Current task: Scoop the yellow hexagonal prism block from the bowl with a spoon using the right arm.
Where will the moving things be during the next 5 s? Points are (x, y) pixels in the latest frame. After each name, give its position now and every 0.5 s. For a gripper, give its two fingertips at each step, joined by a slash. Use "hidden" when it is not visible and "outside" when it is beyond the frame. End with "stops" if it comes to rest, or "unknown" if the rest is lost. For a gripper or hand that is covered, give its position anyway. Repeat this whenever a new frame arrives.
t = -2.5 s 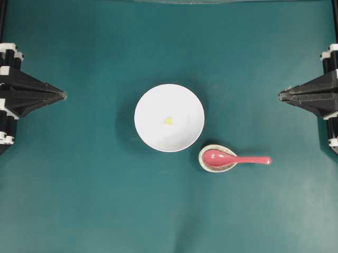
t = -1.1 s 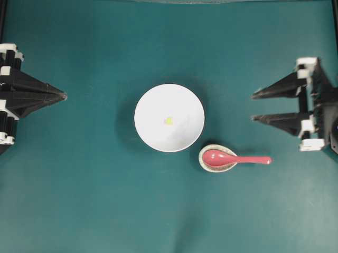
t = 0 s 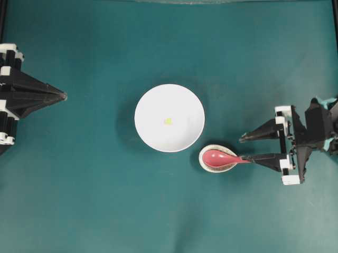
robot's right gripper: (247, 163)/(245, 132) (248, 171)/(247, 140) (248, 172)/(247, 143) (246, 172)/(247, 144) (246, 172)/(247, 143) (246, 173)/(246, 144) (246, 172)/(246, 145) (245, 169)/(245, 149) (245, 169)/(245, 150) (246, 168)/(245, 150) (245, 164)/(244, 145)

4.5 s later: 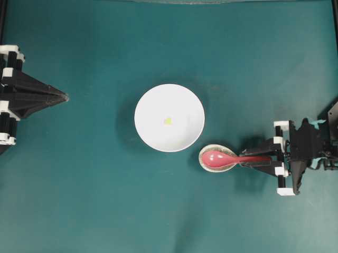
red ceramic spoon: (235, 159) (234, 153) (226, 136) (215, 121) (206, 116) (197, 114) (188, 112) (191, 114) (190, 113) (192, 116) (191, 117)
robot's right gripper: (246, 168)/(245, 150) (245, 164)/(244, 145) (238, 146)/(238, 127) (226, 130)/(227, 111) (219, 118)/(220, 99) (206, 119)/(207, 101) (197, 121)/(200, 104) (197, 118)/(201, 101) (197, 122)/(200, 105) (199, 126)/(202, 109) (197, 126)/(200, 108)

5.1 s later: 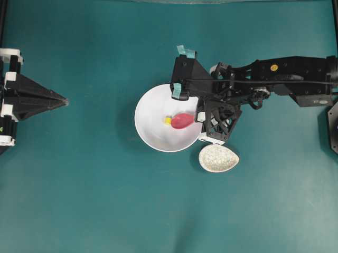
red ceramic spoon: (190, 116) (187, 117) (181, 114) (176, 112) (172, 111) (170, 110) (167, 108) (166, 108) stops
yellow hexagonal prism block: (167, 121) (165, 120) (157, 117) (151, 114) (147, 113) (144, 111) (142, 110) stops
robot's right gripper: (196, 125)/(199, 108) (191, 125)/(195, 108) (186, 123)/(189, 105) (181, 120)/(184, 103) (177, 119)/(180, 102) (174, 118)/(178, 101) (172, 117)/(175, 100) (171, 117)/(174, 99) stops

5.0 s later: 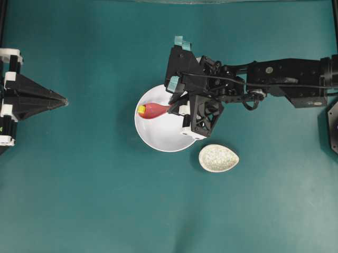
red ceramic spoon: (164, 106) (164, 104) (160, 103) (156, 101) (160, 99) (166, 98) (170, 94) (175, 88) (178, 83) (183, 81) (190, 78)
yellow hexagonal prism block: (142, 109) (140, 107) (140, 107) (138, 105) (140, 103) (144, 101) (144, 97) (145, 90) (145, 83) (149, 81) (159, 79)
robot's right gripper: (168, 115)/(172, 97) (169, 114)/(171, 95) (162, 111)/(165, 92) (158, 109)/(161, 89) (163, 106)/(166, 86) (170, 105)/(172, 85) (175, 102)/(177, 82) (183, 96)/(185, 74) (189, 91)/(190, 69) (192, 92)/(193, 68) (206, 89)/(207, 64)

